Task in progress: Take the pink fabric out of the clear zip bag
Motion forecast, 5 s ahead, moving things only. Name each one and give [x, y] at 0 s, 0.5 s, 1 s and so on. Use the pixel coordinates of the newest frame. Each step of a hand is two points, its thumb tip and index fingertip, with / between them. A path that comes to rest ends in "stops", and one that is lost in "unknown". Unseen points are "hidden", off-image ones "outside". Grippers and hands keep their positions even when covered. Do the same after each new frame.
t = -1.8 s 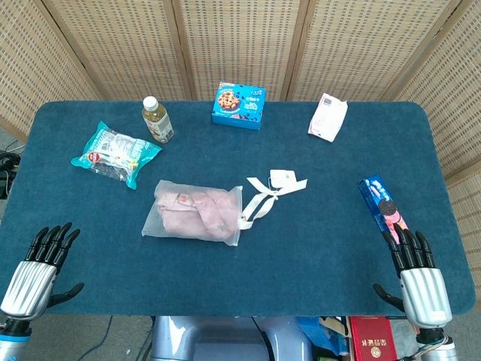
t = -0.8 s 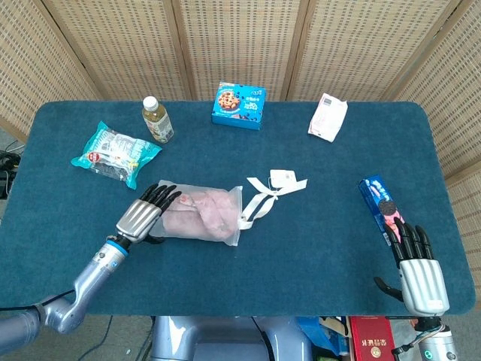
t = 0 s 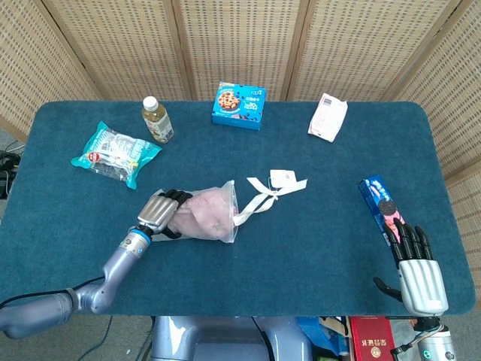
clear zip bag: [195, 214] [197, 217] [222, 218] [239, 218] [243, 212] [246, 208] [250, 208] stops
pink fabric with white ribbon: [199, 214] [202, 217] [224, 218] [238, 218] [242, 213] [244, 210] [248, 210] [251, 211] [249, 211] [246, 211] [244, 212]
left hand: [180, 235]/[192, 196] [181, 235]/[186, 205] [200, 239]/[204, 207] [215, 242]/[217, 209] [222, 239]/[220, 204] [224, 236]/[222, 201] [228, 235]/[225, 201] [230, 236]/[229, 202] [232, 237]/[232, 202] [232, 236]/[232, 199] [232, 234]/[232, 197]
right hand: [374, 278]/[385, 224] [368, 280]/[376, 226] [354, 267]/[358, 208] [336, 250]/[334, 195] [320, 240]/[315, 192] [310, 237]/[305, 194] [296, 233]/[290, 191] [283, 228]/[272, 185] [281, 232]/[267, 183] [277, 230]/[265, 187] [276, 225]/[265, 193]

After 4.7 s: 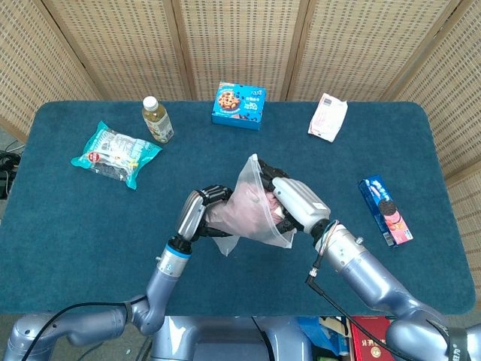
clear zip bag: [250, 209] [250, 210] [245, 214] [222, 221] [210, 229] [221, 233] [227, 236] [229, 236] [231, 235] [218, 228] [157, 201]
pink fabric with white ribbon: [245, 211] [243, 213] [238, 215] [219, 223] [213, 228] [225, 233] [234, 236] [236, 236] [237, 234] [242, 231] [265, 222]
left hand: [232, 235]/[232, 197] [232, 234]/[233, 197] [225, 236]/[228, 200] [195, 242]/[204, 212] [184, 244]/[193, 205] [174, 242]/[188, 198] [169, 238]/[188, 195] [188, 234]/[205, 203] [196, 225]/[207, 209] [180, 218]/[188, 205] [113, 195]/[116, 180]
right hand: [275, 229]/[264, 190] [276, 222]/[266, 195] [271, 228]/[262, 202] [254, 235]/[250, 210] [245, 244]/[242, 219] [257, 245]/[253, 222] [265, 245]/[261, 224] [267, 244]/[263, 224] [269, 243]/[265, 222] [272, 240]/[270, 219] [286, 227]/[285, 206]

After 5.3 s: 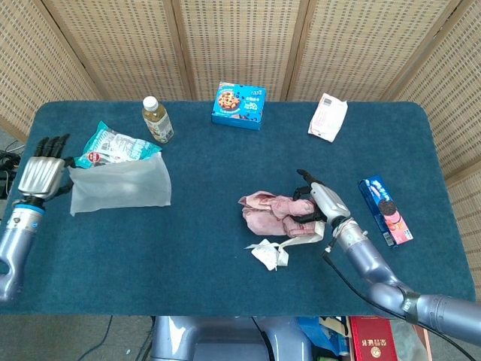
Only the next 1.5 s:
clear zip bag: [121, 185] [104, 187] stops
pink fabric with white ribbon: [278, 216] [284, 221] [289, 223] [289, 223]
left hand: [73, 180]/[74, 165] [58, 196]/[50, 144] [50, 208]/[34, 153] [65, 259]/[48, 206]
right hand: [294, 219]/[295, 199] [294, 224]/[295, 172] [326, 231]/[327, 175] [365, 269]/[374, 218]

